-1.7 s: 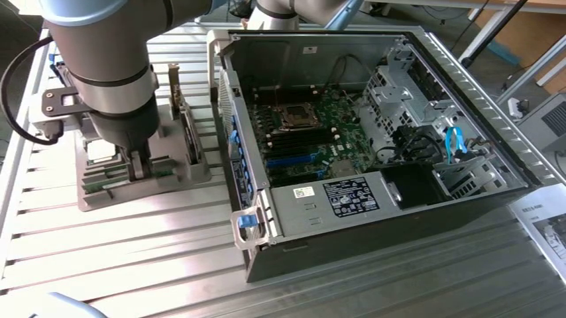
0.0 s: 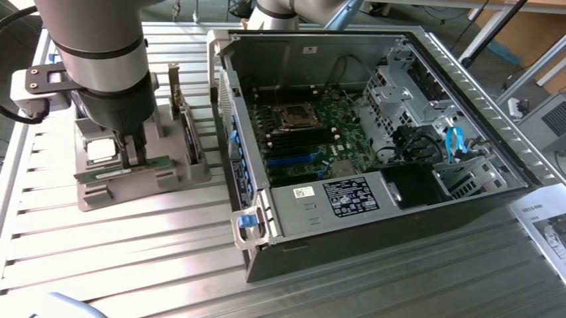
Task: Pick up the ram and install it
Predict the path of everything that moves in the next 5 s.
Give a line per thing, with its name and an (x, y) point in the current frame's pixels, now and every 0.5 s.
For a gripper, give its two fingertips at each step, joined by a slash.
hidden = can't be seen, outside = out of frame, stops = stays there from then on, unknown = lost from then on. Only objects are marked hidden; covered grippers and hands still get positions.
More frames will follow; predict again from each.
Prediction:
green RAM stick: (122, 170) (120, 166) (118, 162) (115, 156) (112, 149) (108, 142) (105, 137) (102, 132) (99, 127) (96, 121) (93, 115)
gripper: (138, 163)/(138, 164) (136, 158)/(136, 159) (134, 154)/(135, 155) (133, 148)/(133, 149) (130, 141)/(130, 142) (127, 134)/(128, 135) (125, 129)/(126, 130) (124, 123)/(124, 124) (122, 118)/(122, 119) (119, 111)/(119, 112) (117, 104)/(117, 105)

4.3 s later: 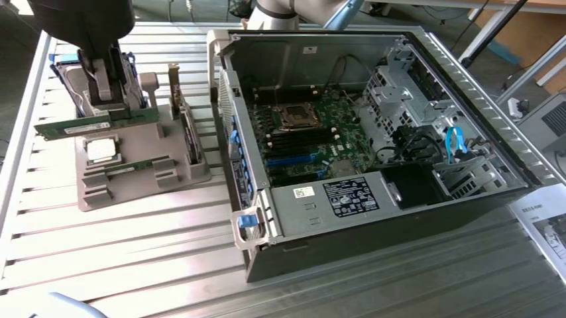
green RAM stick: (97, 124) (94, 118) (91, 112) (88, 106) (85, 101) (83, 99) (85, 98) (86, 97) (93, 97) (102, 96) (113, 96)
gripper: (120, 114)/(120, 115) (118, 107)/(118, 108) (115, 100)/(115, 102) (113, 94)/(113, 95) (111, 88)/(111, 90) (110, 85)/(110, 86) (110, 85)/(110, 86) (112, 85)/(112, 86) (119, 85)/(119, 86) (127, 84)/(127, 85) (138, 84)/(138, 85)

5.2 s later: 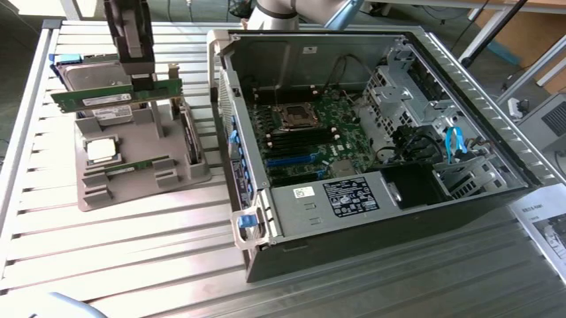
green RAM stick: (118, 95) (129, 95) (141, 94) (151, 94) (164, 93) (179, 92) (187, 91) (202, 90) (214, 89) (226, 89) (239, 89)
gripper: (142, 84)/(143, 85) (154, 83)/(154, 84) (165, 83)/(165, 84) (177, 82)/(177, 83) (188, 81)/(188, 82) (199, 81)/(199, 82) (208, 80)/(209, 81) (220, 80)/(220, 81) (233, 79)/(234, 80) (247, 78)/(247, 79) (259, 78)/(259, 79)

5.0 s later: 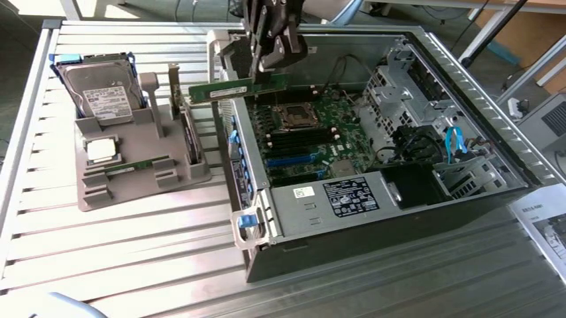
green RAM stick: (239, 89) (253, 88) (267, 88) (282, 87) (295, 86) (307, 86) (318, 86) (328, 86) stops
gripper: (259, 78)/(259, 79) (273, 77)/(274, 78) (286, 76)/(287, 77) (299, 76)/(300, 77) (312, 75)/(312, 76) (324, 75)/(324, 76) (335, 74)/(335, 75) (345, 74)/(345, 75) stops

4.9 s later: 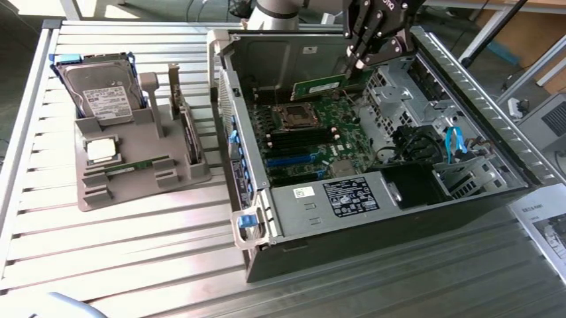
green RAM stick: (332, 85) (331, 84) (330, 84) (330, 83) (329, 82) (328, 80) (326, 78) (326, 77) stops
gripper: (349, 73)/(350, 74) (349, 74)/(350, 74) (349, 73)/(350, 74) (349, 73)/(350, 74) (348, 73)/(349, 74) (346, 70)/(347, 71) (344, 68)/(345, 69) (344, 68)/(345, 69) (343, 65)/(343, 66) stops

